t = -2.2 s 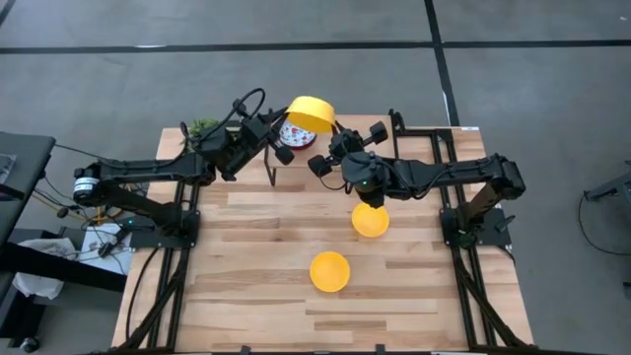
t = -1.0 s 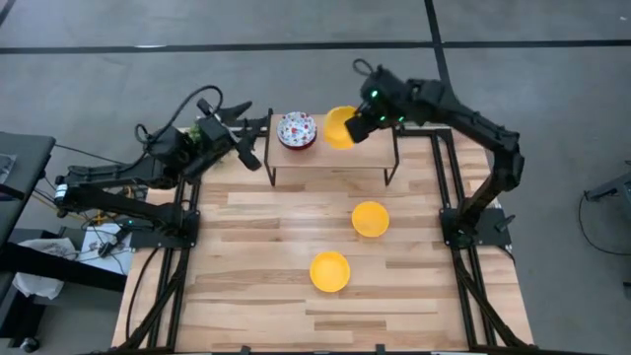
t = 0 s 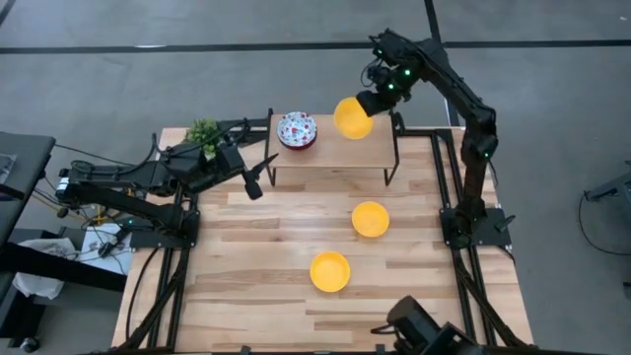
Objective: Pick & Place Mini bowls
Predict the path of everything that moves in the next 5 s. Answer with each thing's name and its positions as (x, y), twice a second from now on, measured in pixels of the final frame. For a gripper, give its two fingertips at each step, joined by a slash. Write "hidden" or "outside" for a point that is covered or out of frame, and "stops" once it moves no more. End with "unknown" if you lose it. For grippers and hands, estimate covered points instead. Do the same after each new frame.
yellow mini bowl: (353, 118) (351, 118) (352, 124) (353, 131) (356, 135) (359, 136) stops
robot's left gripper: (270, 136)/(278, 153) (271, 137)/(278, 154) (271, 141)/(278, 158) (272, 147)/(279, 163) (272, 146)/(279, 163) (272, 146)/(279, 162) (272, 146)/(279, 162) (272, 145)/(280, 162) (272, 145)/(280, 161) (272, 145)/(280, 161) (274, 153)/(281, 169)
robot's right gripper: (368, 115)/(368, 115) (366, 117)/(366, 117) (364, 120)/(364, 120) (367, 127)/(367, 127) (372, 129)/(372, 129) (374, 134)/(374, 134) (376, 133)/(376, 133) (375, 132)/(378, 132) (372, 117)/(375, 116) (361, 154)/(361, 154) (383, 208)/(384, 208)

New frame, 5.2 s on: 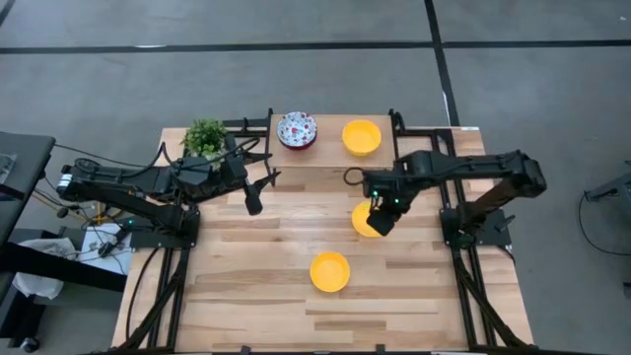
robot's left gripper: (274, 155)/(281, 172) (270, 159)/(276, 175) (254, 166)/(258, 181) stops

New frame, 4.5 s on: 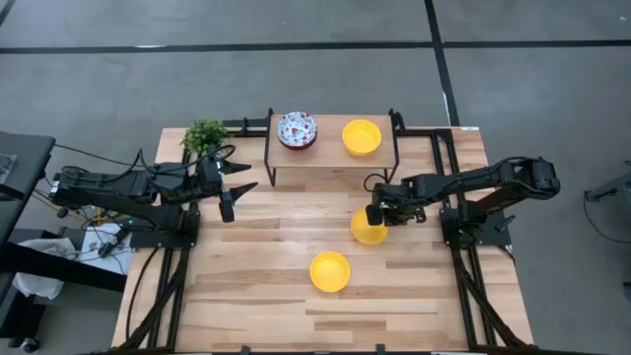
yellow mini bowl: (369, 225) (377, 223) (378, 213) (377, 196) (374, 169) (370, 140) (367, 112) (364, 115) (367, 120) stops
robot's right gripper: (385, 225)/(385, 225) (394, 219)/(394, 219) (396, 209)/(396, 209) (390, 202)/(390, 202) (401, 163)/(401, 163) (381, 130)/(381, 130) (384, 116)/(384, 116) (382, 117)/(382, 117) (385, 120)/(385, 120) stops

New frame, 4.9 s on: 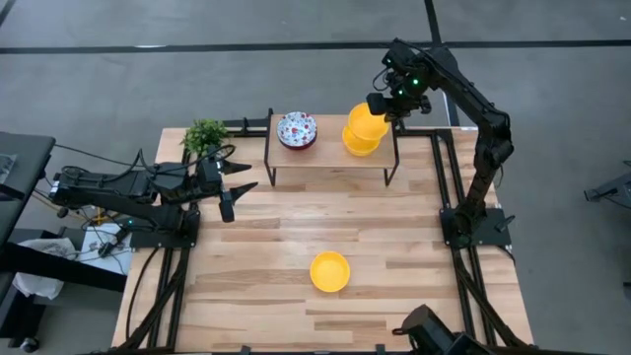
yellow mini bowl: (368, 122) (365, 122) (365, 122) (364, 123) (363, 130) (363, 129) (362, 132) stops
robot's right gripper: (385, 121)/(385, 121) (382, 121)/(382, 121) (382, 120)/(382, 120) (382, 123)/(382, 123) (381, 126)/(381, 126) (380, 126)/(380, 126) (378, 127)/(378, 127) stops

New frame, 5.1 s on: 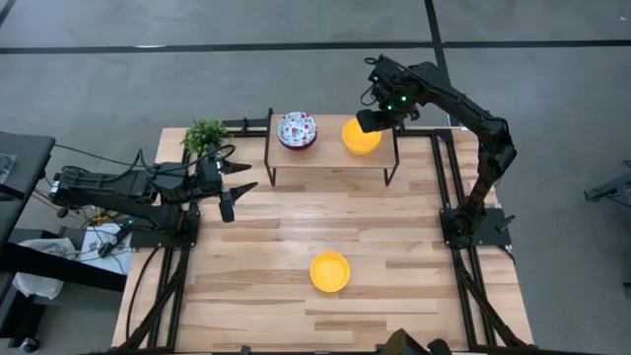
robot's right gripper: (375, 130)/(376, 130) (376, 137)/(376, 137) (371, 137)/(371, 137) (359, 167)/(359, 167) (343, 208)/(343, 208) (340, 228)/(340, 228) (343, 231)/(343, 231) (344, 232)/(345, 232) (351, 254)/(356, 251) stops

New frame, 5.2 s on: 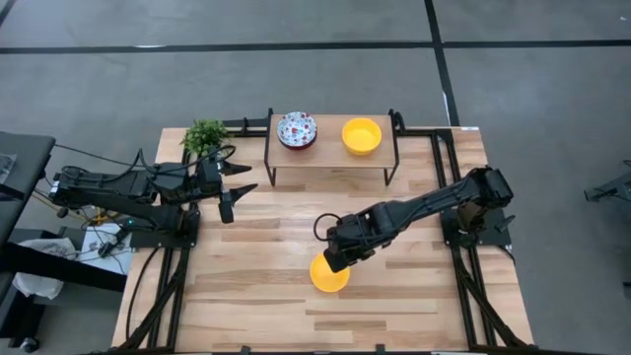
yellow mini bowl: (329, 271) (329, 271) (329, 271) (329, 271) (328, 273) (328, 273) (330, 271) (334, 271) (336, 264) (346, 241) (364, 210)
robot's right gripper: (347, 261)/(352, 259) (346, 261)/(351, 259) (343, 268)/(348, 266) (344, 266)/(349, 265) (343, 267)/(348, 265) (343, 267)/(347, 266) (347, 264)/(347, 264) (352, 266)/(352, 266) (355, 258)/(355, 258) (361, 237)/(361, 237) (388, 211)/(388, 211)

